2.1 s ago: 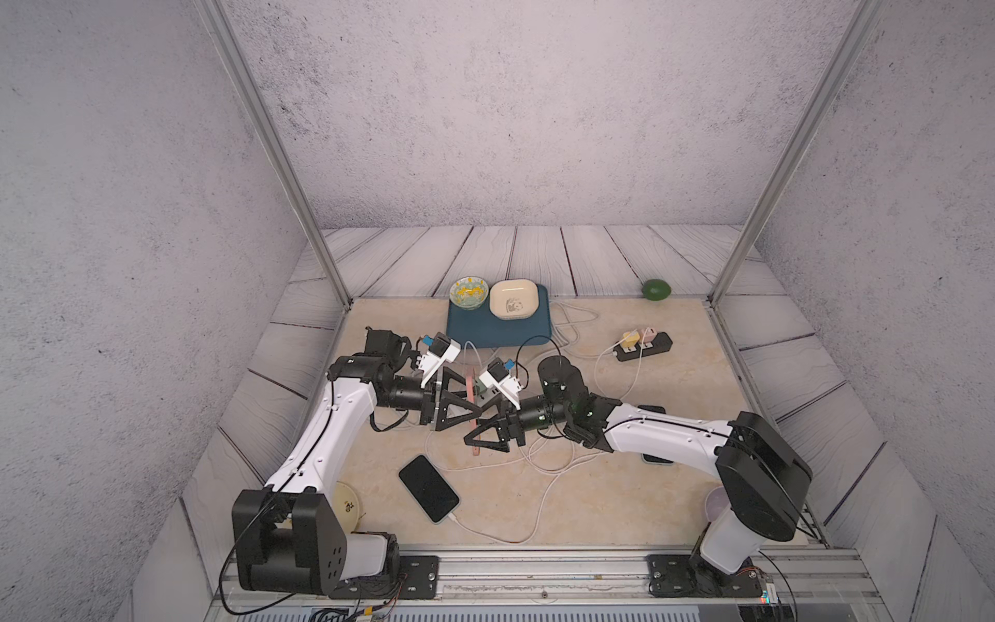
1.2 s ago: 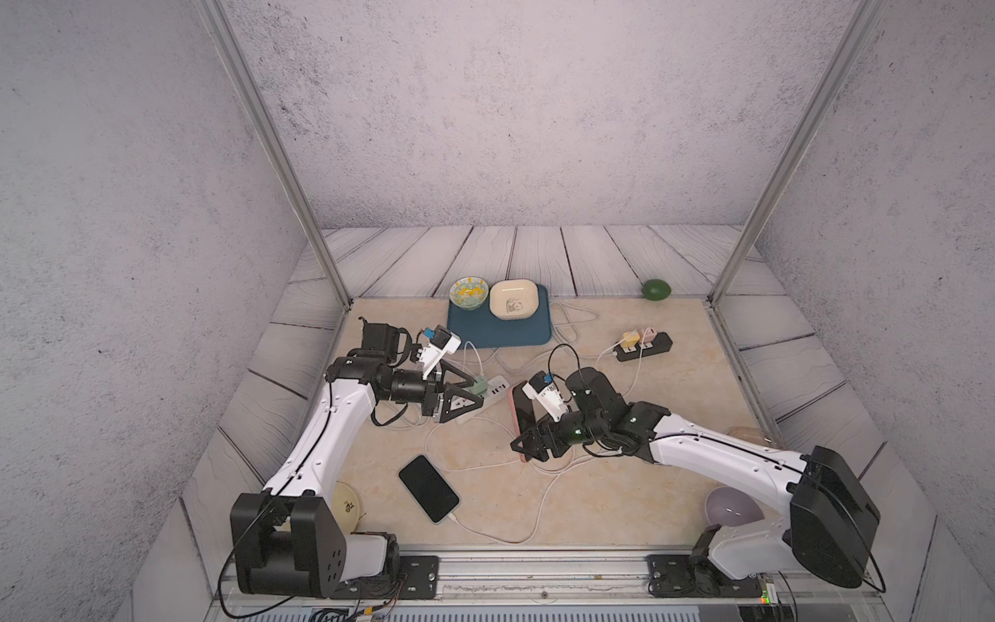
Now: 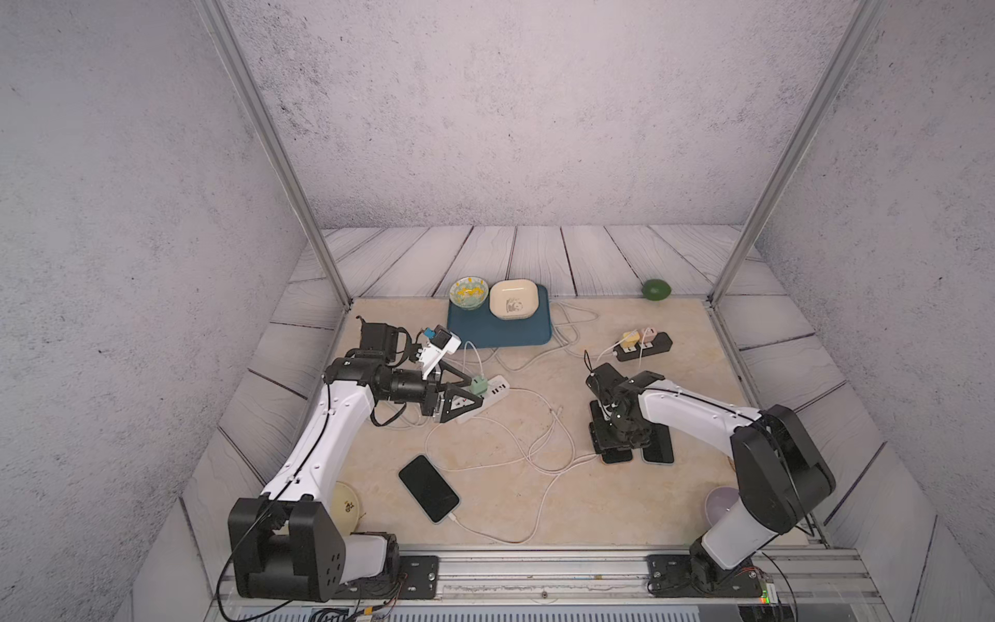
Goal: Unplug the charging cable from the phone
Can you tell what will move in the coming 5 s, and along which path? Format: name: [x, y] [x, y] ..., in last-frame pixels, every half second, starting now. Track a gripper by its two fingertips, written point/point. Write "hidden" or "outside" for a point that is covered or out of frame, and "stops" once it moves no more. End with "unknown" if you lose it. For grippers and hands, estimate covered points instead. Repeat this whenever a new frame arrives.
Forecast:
phone in pale blue case: [428, 487] [428, 487] [428, 487] [428, 487] [428, 487] [428, 487] [428, 487] [428, 487] [428, 487] [434, 483] [461, 457]
robot's left gripper: [471, 381]/[481, 402] [469, 380]/[480, 401] [467, 377]/[479, 397] [456, 369]/[472, 386] [442, 362]/[462, 376] [431, 357]/[455, 368] [423, 354]/[450, 365] stops
robot's right gripper: [599, 449]/[629, 445] [600, 453]/[629, 448] [599, 453]/[629, 448] [584, 440]/[618, 430] [524, 455]/[554, 435] [484, 473]/[513, 448] [445, 496]/[474, 464] [422, 510]/[450, 474] [418, 514]/[444, 478] [424, 506]/[444, 478] [453, 465]/[475, 442]

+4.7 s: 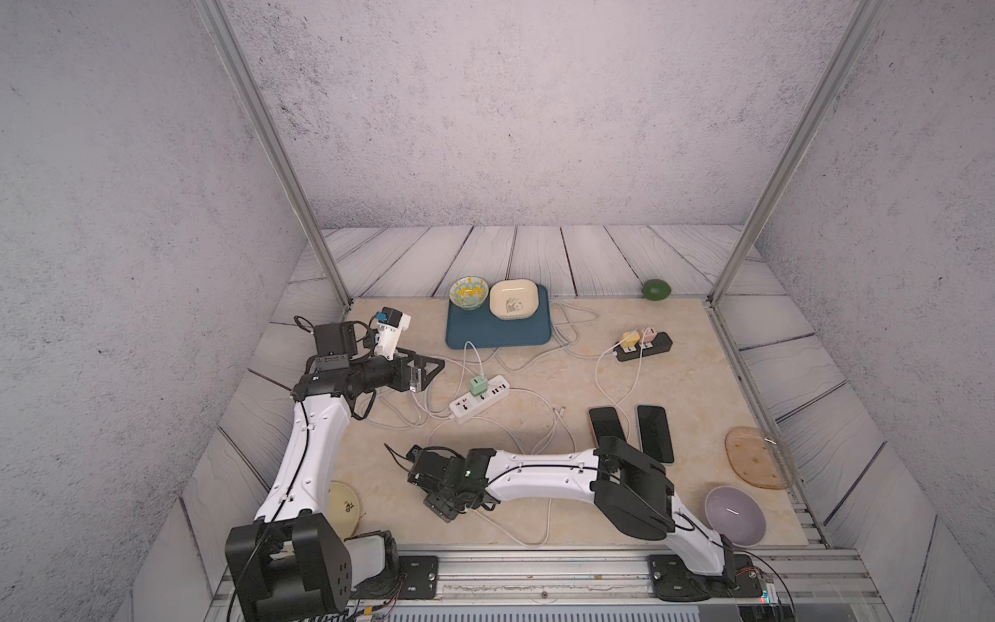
phone in pale blue case: [437, 480] [477, 441] [492, 414] [489, 402] [481, 401] [472, 404] stops
white charging cable: [543, 498] [549, 489] [549, 483] [544, 480] [540, 479] stops
robot's left gripper: [415, 354]/[443, 363] [422, 356]/[447, 366] [437, 363]/[454, 375] [448, 365]/[460, 379] [460, 372]/[466, 391] [468, 378]/[471, 398] stops
robot's right gripper: [437, 501]/[457, 473] [468, 449]/[492, 430] [487, 427]/[509, 417] [486, 415]/[501, 404] [479, 418]/[486, 404] [474, 420]/[477, 405] [471, 419]/[473, 405] [470, 420]/[472, 405] [470, 425]/[473, 409] [473, 449]/[476, 425] [479, 466]/[479, 448]

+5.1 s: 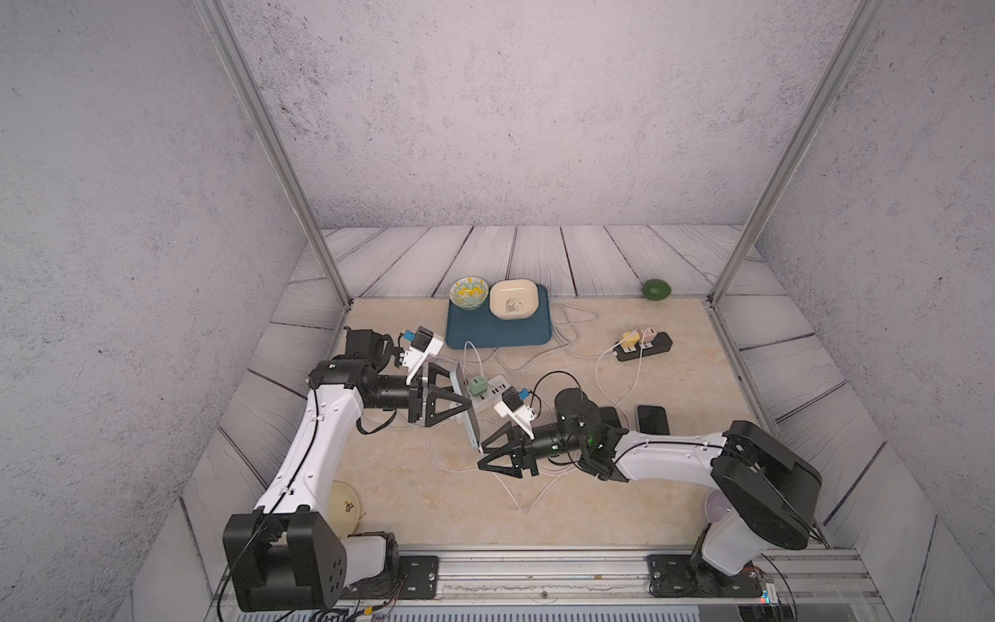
robot's right gripper: [479, 465]/[479, 451] [480, 460]/[480, 460] [480, 460]/[480, 459] [480, 464]/[480, 463] [485, 433]/[485, 433] [513, 422]/[514, 421] [513, 419]/[523, 415] [495, 413]/[511, 404] [479, 429]/[486, 410] [470, 449]/[473, 425] [463, 450]/[465, 428]

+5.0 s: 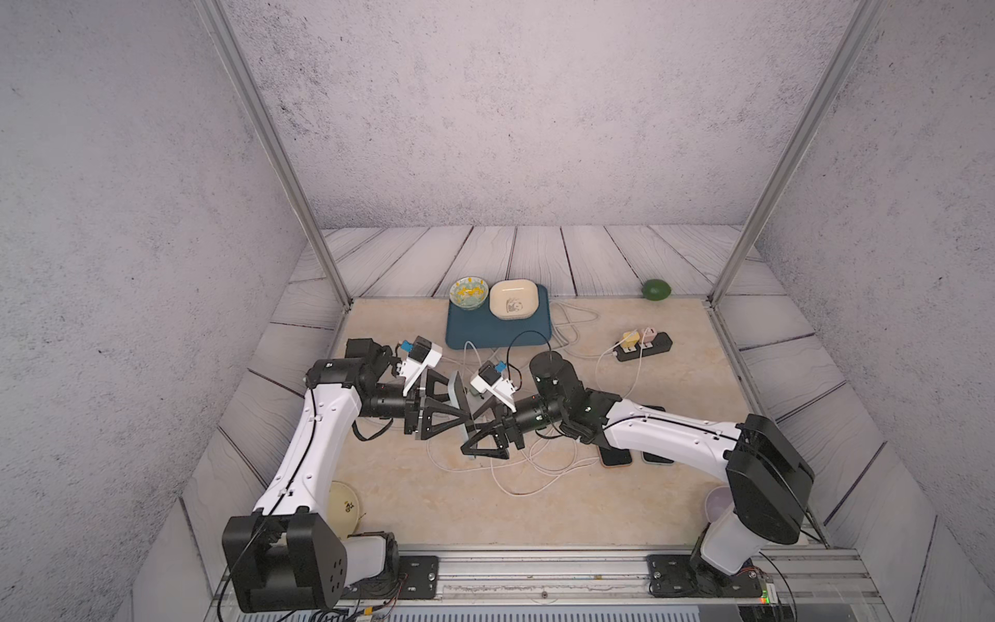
phone in pale blue case: [462, 414] [462, 415] [475, 419] [512, 416] [553, 420] [570, 435] [571, 444] stops
robot's left gripper: [466, 392]/[468, 416] [466, 391]/[468, 417] [465, 385]/[469, 412] [461, 378]/[470, 402] [459, 376]/[470, 399] [457, 375]/[470, 397] [456, 374]/[470, 395] [452, 373]/[469, 393] [441, 368]/[463, 384] [412, 372]/[440, 381] [386, 385]/[420, 387]
robot's right gripper: [463, 450]/[465, 428] [462, 448]/[463, 428] [470, 451]/[476, 431] [498, 441]/[518, 425] [548, 441]/[577, 433] [564, 458]/[594, 450] [564, 467]/[593, 460] [563, 466]/[593, 460] [563, 434]/[602, 429] [626, 397]/[669, 398] [662, 392]/[704, 398]

